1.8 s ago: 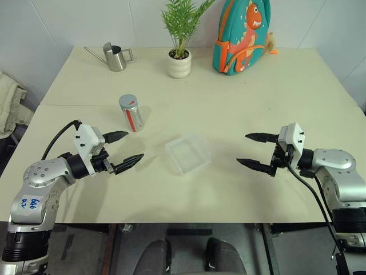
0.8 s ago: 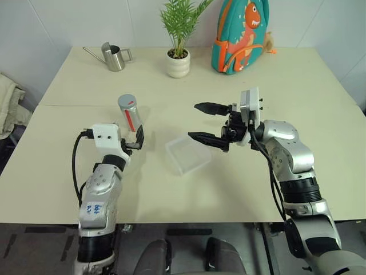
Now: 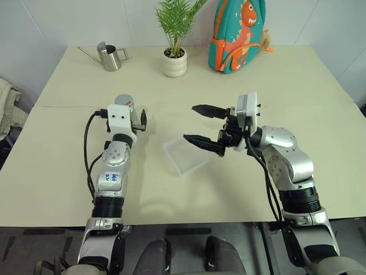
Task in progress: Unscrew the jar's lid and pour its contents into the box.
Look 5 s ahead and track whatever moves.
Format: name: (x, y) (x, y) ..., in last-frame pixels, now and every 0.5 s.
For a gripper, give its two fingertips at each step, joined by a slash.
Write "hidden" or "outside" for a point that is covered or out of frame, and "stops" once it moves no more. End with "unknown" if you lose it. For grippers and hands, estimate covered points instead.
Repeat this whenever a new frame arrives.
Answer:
silver jar with red stripe: (128, 116) (127, 116) (126, 113) (144, 124) (161, 134) (164, 135) (168, 139) (169, 137) (164, 138) stops
gray lid with red arrow: (124, 103) (124, 103) (122, 99) (141, 110) (159, 118) (162, 119) (166, 122) (167, 120) (162, 121) stops
left gripper: (118, 109)/(144, 109) (120, 109)/(141, 108) (117, 104)/(138, 105) (140, 112)/(156, 120) (160, 120)/(172, 134) (162, 120)/(175, 135) (170, 123)/(182, 139) (173, 121)/(184, 140) (169, 122)/(179, 141) stops
right gripper: (192, 108)/(183, 135) (194, 107)/(185, 135) (196, 107)/(186, 133) (182, 103)/(169, 127) (164, 102)/(152, 127) (160, 104)/(149, 126) (161, 108)/(158, 128) (159, 97)/(164, 124) (165, 88)/(167, 119) (151, 101)/(150, 134) (148, 98)/(145, 129)

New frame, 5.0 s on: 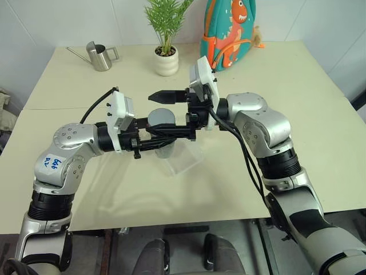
gray lid with red arrow: (161, 119) (158, 122) (160, 120) (161, 118) (161, 118) (160, 119) (161, 118) (161, 118) (161, 119) (161, 120) (192, 113)
right gripper: (148, 98)/(145, 129) (204, 83)/(198, 107) (165, 94)/(161, 123) (148, 99)/(144, 129) (180, 94)/(175, 119) (192, 91)/(187, 116) (164, 95)/(160, 124) (148, 98)/(145, 129) (147, 101)/(145, 132) (147, 103)/(145, 135) (181, 99)/(176, 120)

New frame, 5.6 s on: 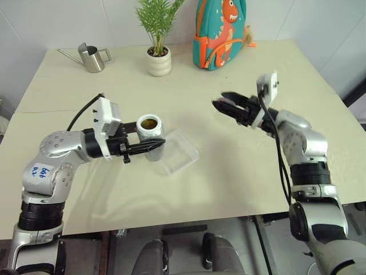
silver jar with red stripe: (152, 137) (150, 135) (154, 125) (162, 112) (171, 103) (174, 104) (145, 109) (100, 119) (73, 129) (70, 131) (70, 132)
gray lid with red arrow: (228, 104) (237, 129) (239, 136) (243, 137) (246, 138) (245, 137) (242, 136) (241, 136) stops
left gripper: (156, 124)/(166, 140) (155, 121)/(165, 138) (158, 113)/(169, 127) (168, 104)/(177, 113) (178, 101)/(187, 105) (181, 106)/(190, 111) (156, 113)/(150, 98) (95, 115)/(106, 109) (59, 120)/(81, 120) (55, 131)/(85, 129) (62, 166)/(84, 179)
right gripper: (221, 93)/(212, 102) (241, 114)/(227, 124) (240, 114)/(227, 129) (228, 125)/(218, 145) (217, 134)/(210, 157) (216, 133)/(208, 155) (216, 134)/(208, 156) (217, 132)/(211, 156) (218, 130)/(212, 155) (217, 129)/(210, 154) (221, 135)/(215, 158)

